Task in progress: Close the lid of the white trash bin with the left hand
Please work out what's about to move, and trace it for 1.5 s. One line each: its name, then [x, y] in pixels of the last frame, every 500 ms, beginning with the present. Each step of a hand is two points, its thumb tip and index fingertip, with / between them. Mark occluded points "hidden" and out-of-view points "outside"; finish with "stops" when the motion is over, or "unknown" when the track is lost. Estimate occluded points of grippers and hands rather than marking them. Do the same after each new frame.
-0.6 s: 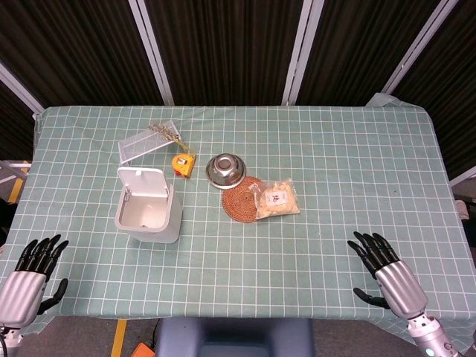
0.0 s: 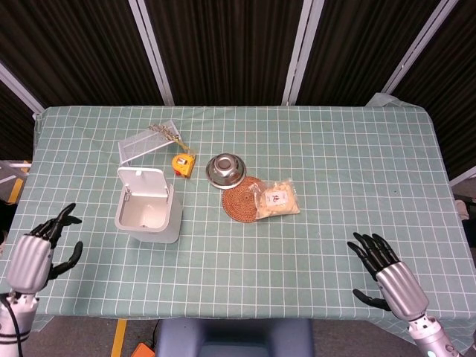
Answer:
white trash bin lid: [144, 182] [144, 182] [145, 191] [146, 202]
left hand: [80, 242]/[80, 221] [126, 180]/[131, 154] [134, 196]/[144, 181] [129, 220]/[143, 208]

